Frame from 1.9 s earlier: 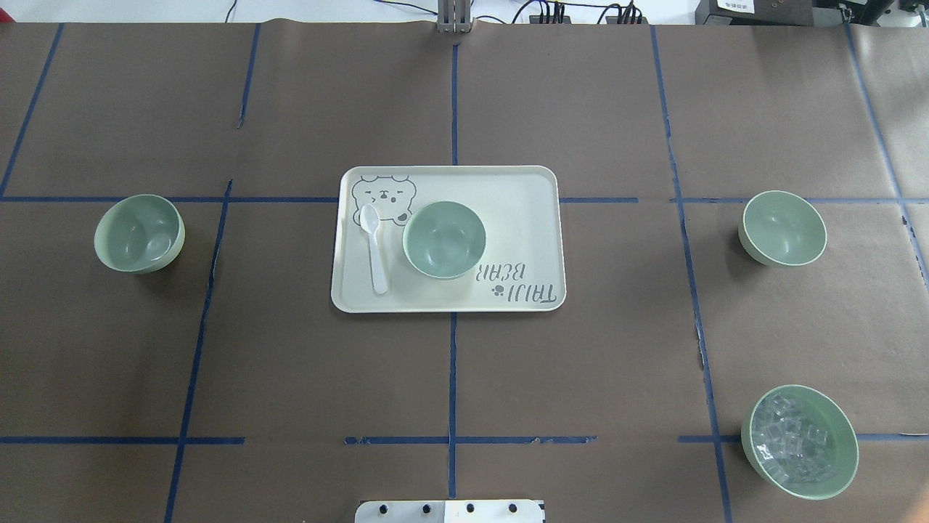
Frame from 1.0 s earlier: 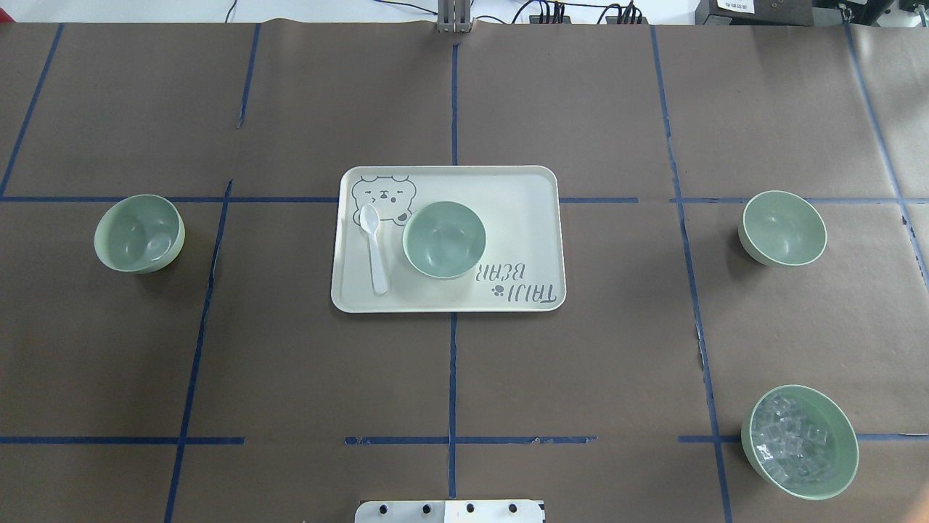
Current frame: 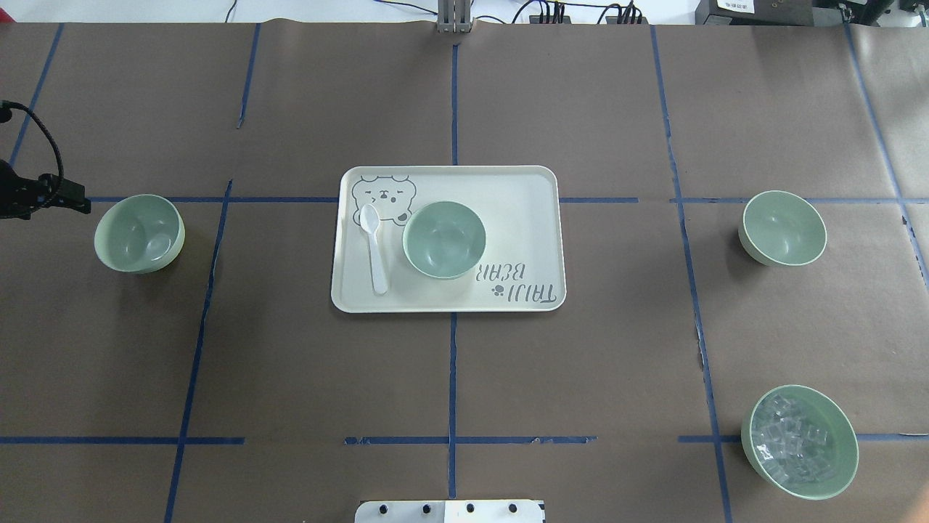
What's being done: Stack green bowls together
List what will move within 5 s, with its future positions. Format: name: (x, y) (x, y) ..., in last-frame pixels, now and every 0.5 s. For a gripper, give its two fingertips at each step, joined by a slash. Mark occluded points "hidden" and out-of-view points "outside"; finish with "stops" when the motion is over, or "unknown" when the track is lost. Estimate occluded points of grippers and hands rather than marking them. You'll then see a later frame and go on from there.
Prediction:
empty green bowl: (139, 234) (139, 234) (139, 234) (128, 235) (140, 203) (200, 149) (261, 130) (297, 135) (324, 147) (372, 168) (402, 182)
robot's left gripper: (31, 212)/(86, 208) (66, 236)/(118, 231) (95, 250)/(131, 245) (107, 250)/(111, 249) (95, 224)/(98, 223) (160, 169)/(164, 168) (231, 158)/(235, 156) (250, 156)/(253, 154) (284, 175)/(288, 173) (335, 198)/(337, 196) (381, 223)/(384, 221)
robot's right gripper: outside outside outside outside outside (921, 193)/outside (848, 210)/(898, 214) (813, 228)/(860, 231) (798, 229)/(835, 231) (806, 230)/(809, 230) (810, 204)/(812, 204)

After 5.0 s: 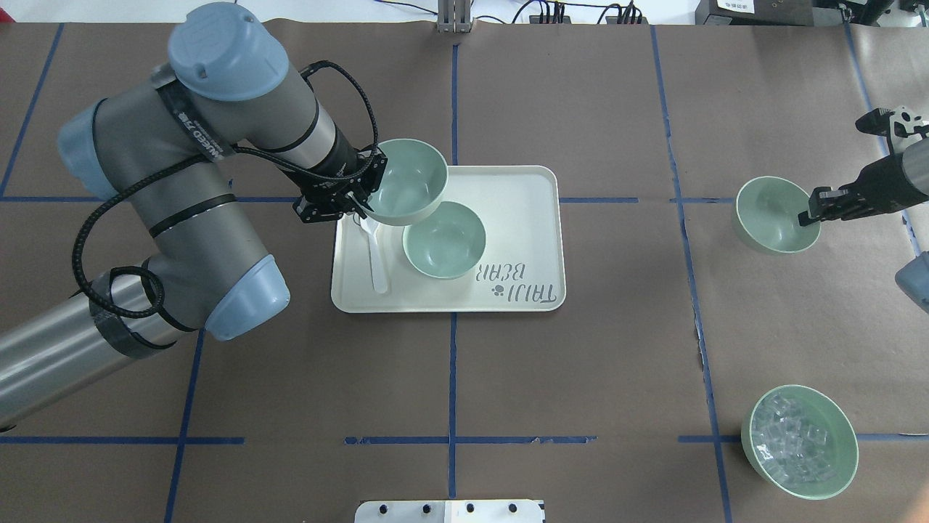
empty green bowl: (402, 182) (440, 215) (441, 238) stops
empty green bowl: (777, 215) (774, 186) (768, 171) (756, 156) (666, 137) (556, 154) (506, 177) (466, 200) (446, 223) stops
robot's left gripper: (381, 223)/(384, 221) (410, 244)/(413, 242) (405, 248)/(418, 240) (352, 238)/(401, 208) (268, 174)/(327, 151) (186, 133)/(250, 120) (92, 103)/(160, 101) (51, 97)/(121, 99) (49, 99)/(119, 100) (49, 100)/(118, 101) (25, 95)/(95, 98)
robot's right gripper: (810, 204)/(812, 204) (805, 189)/(807, 189) (799, 179)/(801, 180) (762, 147)/(764, 148) (677, 142)/(679, 142) (595, 159)/(597, 159) (524, 198)/(526, 198) (496, 213)/(499, 213) (487, 213)/(491, 213) (468, 210)/(513, 212) (552, 185)/(610, 182)

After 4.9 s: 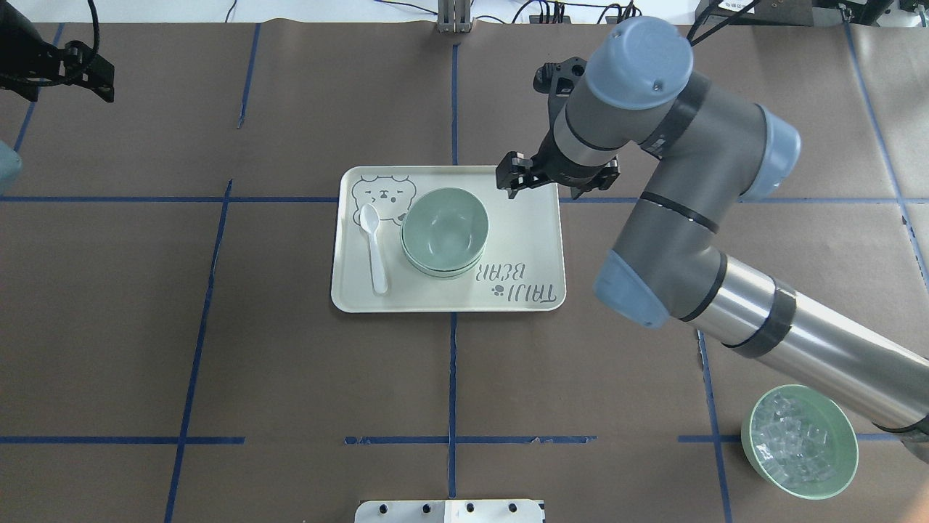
robot's left gripper: (38, 96)/(108, 97) outside/(32, 105) outside outside outside outside outside outside outside stops
robot's right gripper: (514, 192)/(572, 192) (656, 170)/(714, 160) (818, 169)/(873, 153) outside outside outside outside outside stops

